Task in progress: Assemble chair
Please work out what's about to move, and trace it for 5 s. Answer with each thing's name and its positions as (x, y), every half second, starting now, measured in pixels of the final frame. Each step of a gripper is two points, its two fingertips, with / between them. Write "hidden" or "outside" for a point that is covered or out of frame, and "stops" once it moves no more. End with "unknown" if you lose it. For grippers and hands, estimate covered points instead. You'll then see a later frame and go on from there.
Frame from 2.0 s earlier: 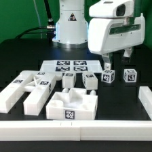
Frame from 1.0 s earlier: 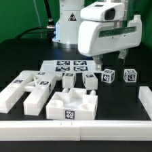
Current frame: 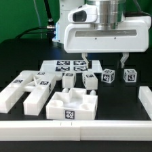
white chair seat: (73, 104) (73, 104) (73, 104) (73, 104) (73, 104) (72, 105) (69, 105) (77, 108) (85, 110) (98, 111) (111, 113)
gripper: (92, 68)/(118, 68) (82, 71)/(108, 72) (75, 80)/(104, 80) (74, 88)/(106, 89) (76, 103)/(107, 104) (80, 108)/(103, 109) (91, 108)/(92, 108) (91, 108)/(92, 108) (103, 112)/(105, 112) (117, 113)/(118, 113) (131, 115)/(133, 115)

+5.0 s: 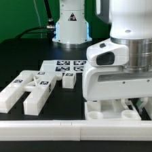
white chair seat: (111, 113) (121, 113) stops
gripper: (131, 115)/(133, 115) (142, 115)/(143, 114) (128, 101)/(145, 100) (114, 83)/(147, 81) (96, 83)/(126, 80) (81, 80)/(109, 78) (85, 77)/(111, 75) (85, 74)/(110, 73) (76, 76)/(100, 74) (75, 75)/(98, 73) (77, 77)/(101, 75)

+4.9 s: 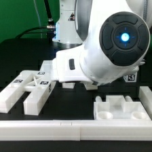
white chair leg: (90, 80) hidden hidden hidden (91, 73) (94, 71) (97, 68) (102, 67) (119, 63) (129, 72) (133, 82)
gripper: (76, 77)/(100, 75) (80, 83)/(103, 80) (82, 85)/(101, 83) (85, 84)/(96, 83) (87, 73)/(98, 72) (88, 79)/(99, 78) (92, 66)/(105, 65) (92, 69)/(105, 68) (117, 51)/(132, 50) (121, 57)/(136, 57) (127, 72)/(143, 71)

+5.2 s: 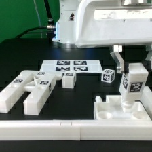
white chair leg: (133, 85) (137, 89) (142, 93) (144, 98) (144, 101) stops
gripper: (127, 72)/(143, 71) (134, 77)/(150, 76) (136, 79)/(151, 78) (138, 84)/outside (140, 88)/outside (140, 88)/outside (132, 87)/outside (130, 82)/outside (123, 85)/outside (124, 87)/outside (129, 90)/outside

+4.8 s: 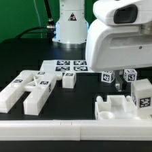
white chair seat: (122, 113) (122, 113) (124, 113) (127, 113) (130, 113) stops
white chair leg: (142, 101) (144, 101) (145, 101) (147, 101) (149, 101) (150, 101) (150, 101) (150, 101) (151, 101) stops
gripper: (125, 90)/outside (135, 89)/(150, 87) (135, 88)/(151, 88) (141, 86)/outside (147, 85)/outside (140, 83)/outside (136, 87)/outside (138, 93)/outside (142, 94)/outside (146, 93)/outside (144, 91)/outside

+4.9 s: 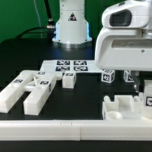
gripper: (144, 92)/outside (143, 90)/outside (144, 89)/outside (136, 90)/outside (137, 94)/outside (139, 97)/outside (147, 96)/outside (144, 97)/outside (142, 96)/outside (142, 95)/outside (143, 93)/(151, 100)

